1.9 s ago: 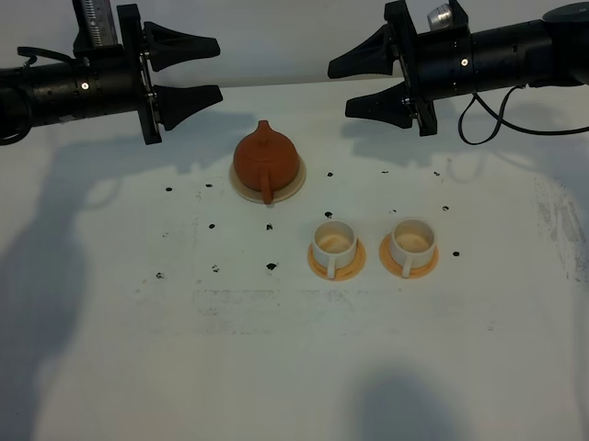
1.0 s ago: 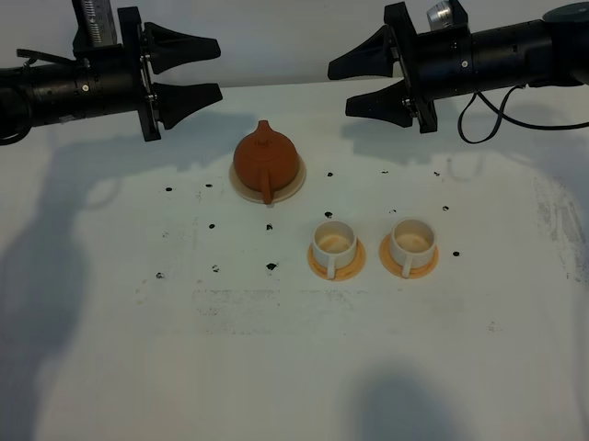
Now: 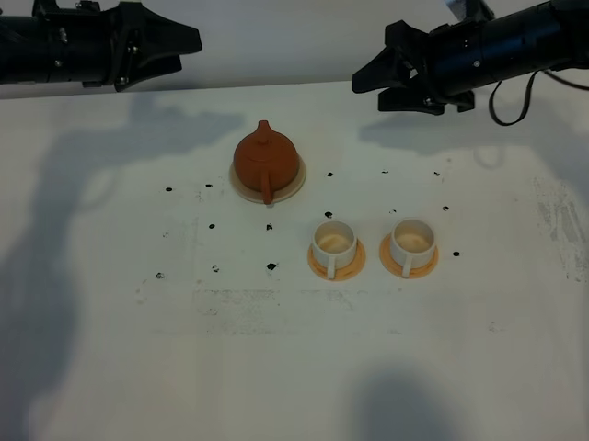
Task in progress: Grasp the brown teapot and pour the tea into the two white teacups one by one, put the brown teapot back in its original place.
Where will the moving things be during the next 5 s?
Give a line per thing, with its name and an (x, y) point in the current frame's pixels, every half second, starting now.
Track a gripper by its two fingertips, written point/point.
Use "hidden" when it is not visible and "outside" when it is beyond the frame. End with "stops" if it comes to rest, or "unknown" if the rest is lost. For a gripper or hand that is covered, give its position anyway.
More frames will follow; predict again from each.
left gripper: (201, 40)/(181, 64) (202, 49)/(204, 67) (191, 61)/(199, 79) (181, 67)/(187, 85) (187, 77)/(197, 95) (193, 88)/(207, 105) (196, 97)/(216, 114) (200, 107)/(224, 123) (186, 113)/(211, 129) (190, 126)/(221, 142) (194, 133)/(227, 147)
right gripper: (352, 84)/(378, 102) (409, 69)/(444, 78) (457, 43)/(500, 47) (482, 28)/(528, 31) outside outside outside outside outside outside outside

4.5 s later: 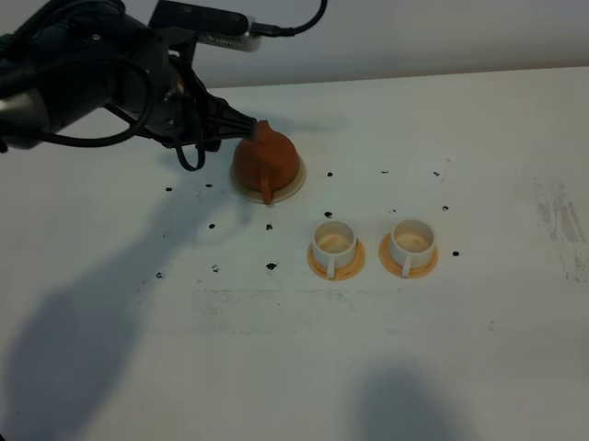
left gripper: (190, 127)/(222, 142) (194, 134)/(227, 147) (198, 140)/(232, 152) (200, 145)/(235, 156) (202, 145)/(239, 155) (223, 159)/(260, 167) (222, 165)/(260, 170) (220, 171)/(259, 172) (227, 177)/(265, 175) (236, 178)/(271, 175) (245, 180)/(276, 177)

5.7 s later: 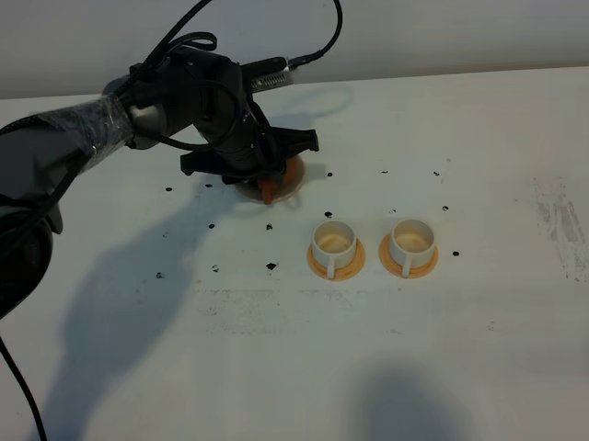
left gripper: (256, 180)/(274, 178) (258, 181)/(273, 179) (260, 180)/(272, 179) (261, 178)/(273, 177) (262, 175)/(273, 174) (265, 181)/(277, 180) stops

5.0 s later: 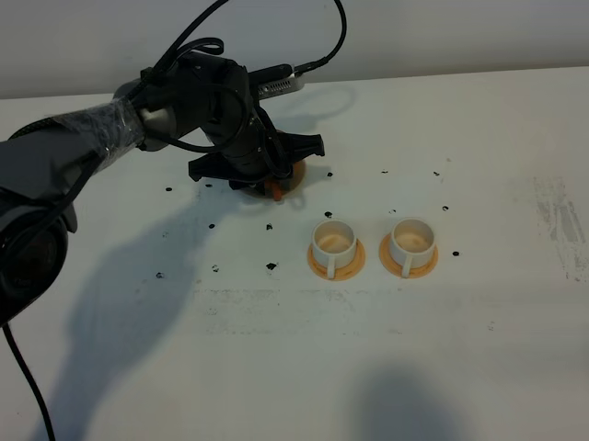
brown teapot: (270, 159) (271, 158) (272, 158) (274, 156) (277, 152) (283, 146) (290, 145) (297, 142) (288, 150) (275, 166) (274, 169)
left gripper: (267, 184)/(279, 182) (266, 183)/(278, 182) (266, 182)/(277, 181) (265, 180)/(276, 180) (262, 175)/(273, 177) (262, 166)/(273, 170) (262, 162)/(271, 168) (263, 156)/(271, 164) (251, 159)/(258, 168) (238, 170)/(243, 179) (235, 169)/(239, 179)

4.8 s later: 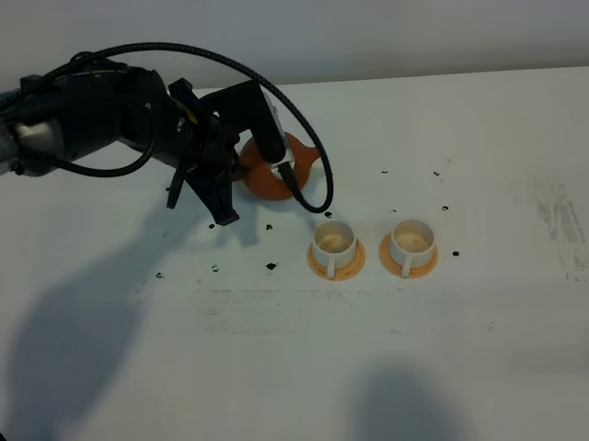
brown teapot: (275, 166) (271, 174) (274, 177) (288, 185) (288, 193) (284, 199) (282, 201) (281, 197) (281, 191) stops
left gripper: (237, 168)/(241, 178) (232, 170)/(235, 181) (233, 170)/(236, 181) (247, 176)/(249, 187) (248, 181)/(248, 192) (245, 184)/(244, 195) (245, 185)/(242, 196) (245, 181)/(242, 192) (246, 176)/(242, 187) (247, 174)/(243, 185) (249, 172)/(244, 183)

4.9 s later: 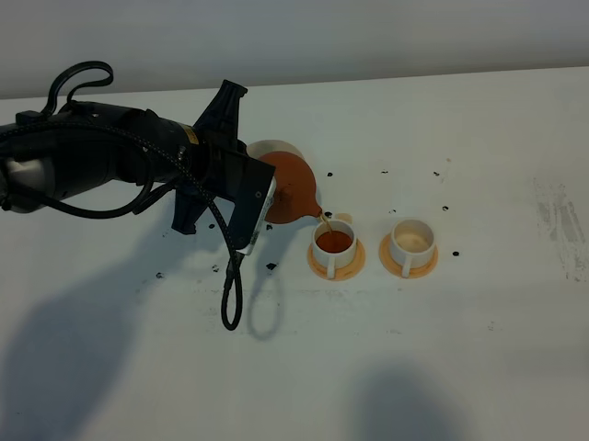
brown teapot: (282, 187) (289, 188) (289, 189) (289, 192) (289, 194) (279, 193) (262, 195) (260, 223) (258, 218) (256, 213) (287, 186)
left gripper: (248, 172)/(243, 183) (255, 172)/(250, 183) (255, 172)/(250, 183) (253, 176)/(250, 187) (251, 180)/(249, 191) (238, 184)/(240, 195) (220, 196)/(225, 206) (220, 227)/(225, 237) (218, 225)/(224, 234) (217, 222)/(223, 231) (246, 189)/(251, 199)

